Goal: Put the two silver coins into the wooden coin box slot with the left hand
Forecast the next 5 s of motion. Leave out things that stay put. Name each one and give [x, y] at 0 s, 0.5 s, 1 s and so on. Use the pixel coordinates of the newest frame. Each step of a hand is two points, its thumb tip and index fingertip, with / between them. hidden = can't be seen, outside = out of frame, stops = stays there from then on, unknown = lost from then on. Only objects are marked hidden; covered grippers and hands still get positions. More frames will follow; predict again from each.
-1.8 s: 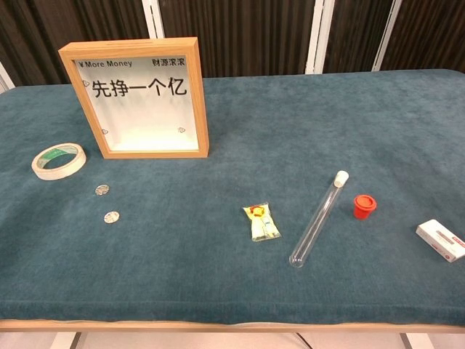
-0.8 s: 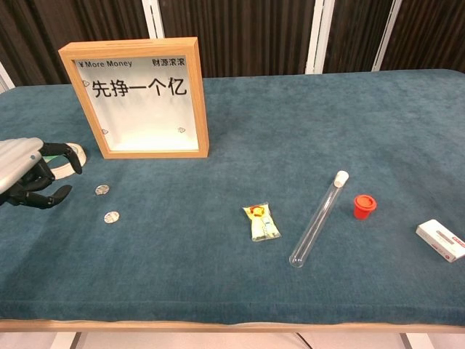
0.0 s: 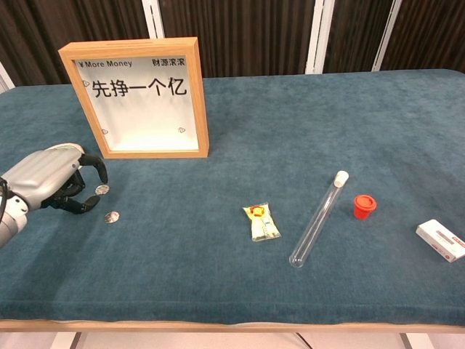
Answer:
silver coin: [102, 190] [102, 190] [102, 190] [102, 190] [102, 189] [102, 189] [102, 186] [102, 182] [102, 181] [102, 179] [101, 167]
left robot hand: [97, 198]/[105, 181] [100, 198]/[108, 182] [100, 197]/[107, 186] [99, 196]/[106, 187] [99, 195]/[105, 187] [100, 193]/[106, 186] [101, 190]/[104, 180] [99, 184]/[103, 178] [99, 182]/[102, 178] [100, 180]/[102, 176] [99, 167]/[101, 162]

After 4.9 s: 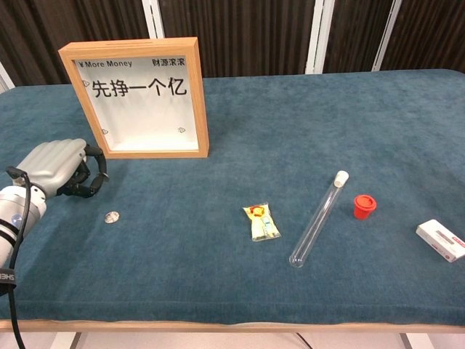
silver coin: [103, 177] [92, 129] [45, 45] hidden [111, 16] [126, 31] [133, 58] [151, 142] [144, 145] stops
left robot hand: [101, 177]/[103, 172] [89, 128]/[91, 123] [48, 26]/[51, 22] [77, 3]/[80, 1] [108, 13]/[111, 10] [122, 28]/[125, 24] [126, 35]/[129, 30] [125, 39]/[133, 25] [112, 69]/[125, 42] [100, 177]/[115, 152] [112, 221]/[126, 199]

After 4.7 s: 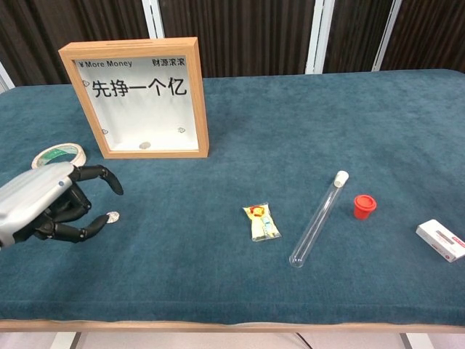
silver coin: [111, 217] [111, 217] [111, 217] [111, 217] [111, 217] [111, 217] [112, 213] [110, 215] [109, 216] [109, 212] [105, 191]
left robot hand: [106, 217]/[120, 193] [116, 224]/[129, 204] [110, 225]/[124, 207] [109, 227]/[118, 212] [110, 226]/[118, 212] [108, 227]/[117, 214] [108, 224]/[116, 213] [108, 220]/[113, 213] [108, 217]/[111, 212] [108, 214]/[110, 209] [104, 192]/[106, 187]

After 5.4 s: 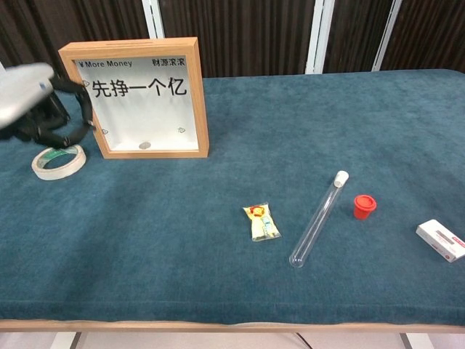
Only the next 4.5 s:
silver coin: [89, 125] [91, 5] [108, 7] [117, 20] [124, 33] [128, 37] [126, 39] [143, 82] [170, 145] [170, 145]
left robot hand: [86, 127]/[89, 121] [88, 2]/[91, 0] [105, 6]/[107, 2] [114, 18]/[116, 13] [121, 30]/[124, 26] [126, 34]/[128, 30] [124, 36]/[126, 31] [123, 34]/[129, 22] [122, 28]/[134, 7] outside

